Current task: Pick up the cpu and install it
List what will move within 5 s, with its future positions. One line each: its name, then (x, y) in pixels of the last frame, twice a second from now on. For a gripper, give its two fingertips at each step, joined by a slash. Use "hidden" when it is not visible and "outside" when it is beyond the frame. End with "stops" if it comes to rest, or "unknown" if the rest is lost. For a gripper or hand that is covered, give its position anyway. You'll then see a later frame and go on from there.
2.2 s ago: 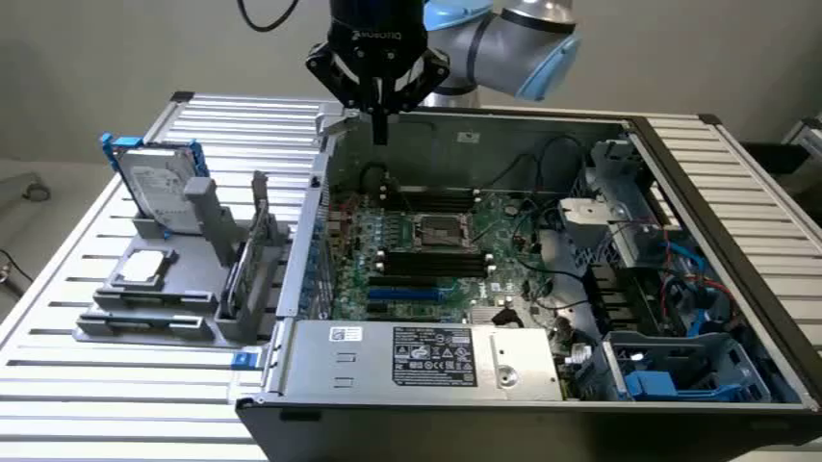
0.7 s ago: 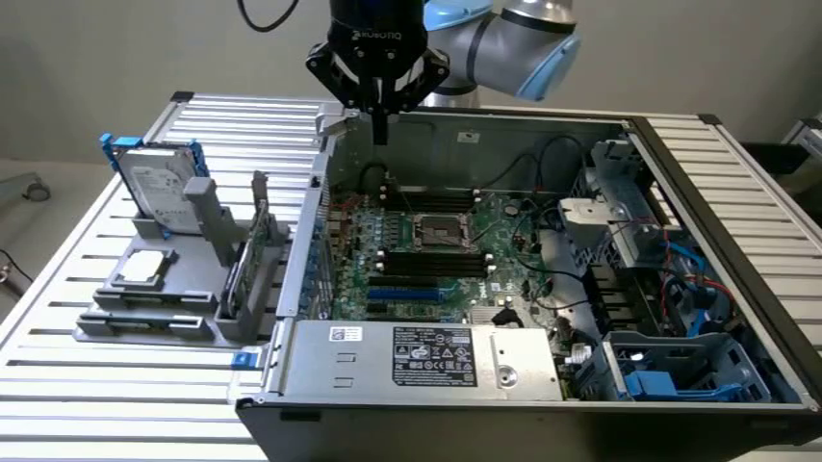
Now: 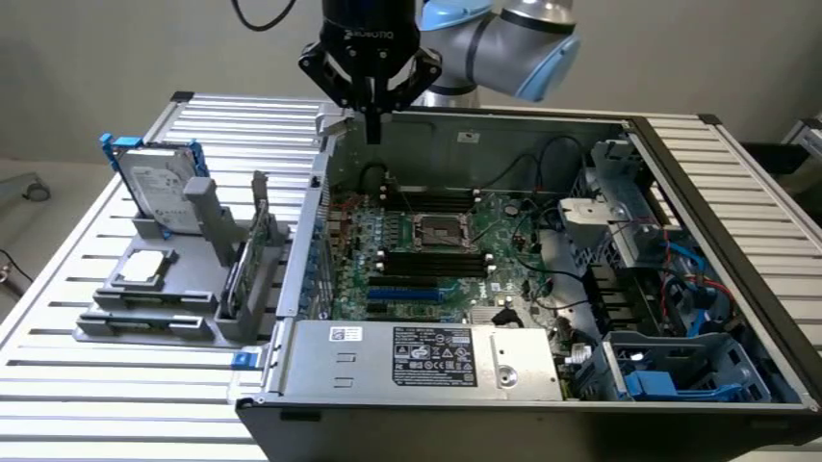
gripper: (374, 142)/(374, 142) (353, 138)/(352, 138) (332, 136)/(331, 136) (311, 137)/(311, 137) (290, 139)/(290, 139) (270, 143)/(269, 143) (250, 147)/(249, 147) (230, 150)/(229, 150) (210, 153)/(210, 153) (191, 156)/(190, 156) (170, 158)/(170, 158)

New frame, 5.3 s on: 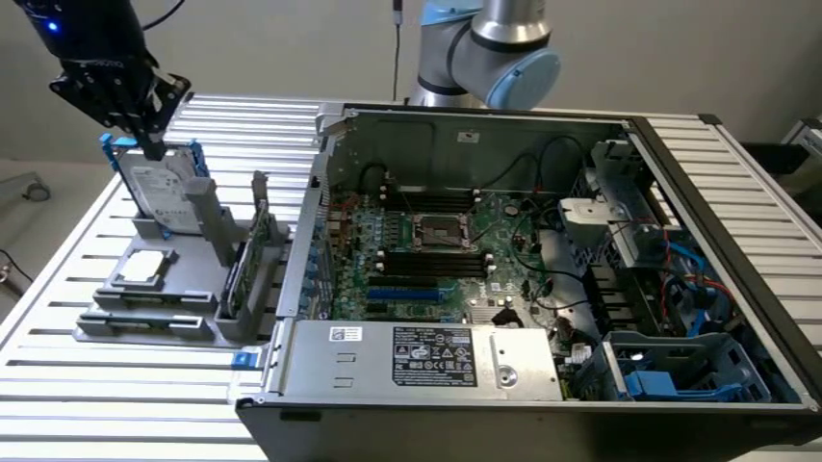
gripper: (159, 159)/(158, 159) (138, 162)/(138, 162) (118, 163)/(117, 163) (115, 163)/(115, 163) (115, 163)/(115, 163) (115, 163)/(115, 163) (119, 164)/(111, 163) (128, 164)/(98, 162) (127, 167)/(88, 164) (124, 177)/(85, 174) (123, 189)/(84, 186)

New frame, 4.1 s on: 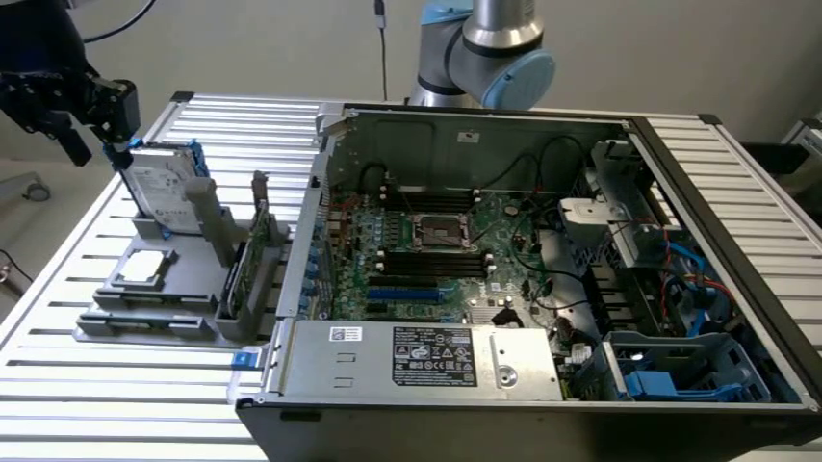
gripper: (126, 168)/(87, 165) (124, 180)/(84, 177) (124, 191)/(84, 188) (126, 199)/(86, 196) (129, 206)/(88, 204) (134, 212)/(88, 210) (137, 219)/(92, 217) (140, 225)/(95, 224) (143, 231)/(99, 229) (146, 236)/(102, 235) (149, 241)/(105, 240)

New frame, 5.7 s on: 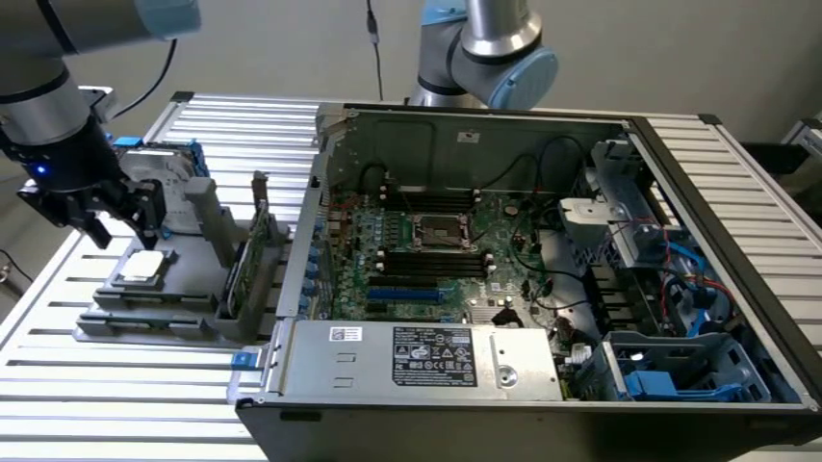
gripper: (152, 248)/(110, 247) (155, 253)/(113, 252) (158, 258)/(116, 257) (161, 262)/(120, 261) stops

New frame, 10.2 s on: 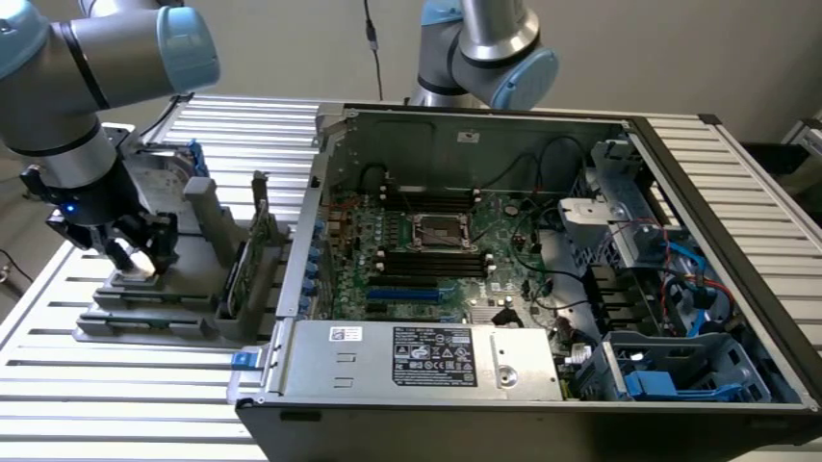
silver square CPU: (143, 264) (143, 264) (143, 263) (139, 258) (132, 249) (123, 237) (116, 225) (109, 212) (113, 197) (119, 182) (125, 167)
gripper: (164, 269)/(126, 267) (162, 269)/(128, 267) (162, 269)/(128, 267) (160, 265)/(125, 263) (153, 255)/(118, 253) (146, 243)/(109, 241) (139, 231)/(101, 229) (134, 218)/(94, 216) (132, 204)/(92, 202) (137, 190)/(95, 187) (149, 175)/(106, 172)

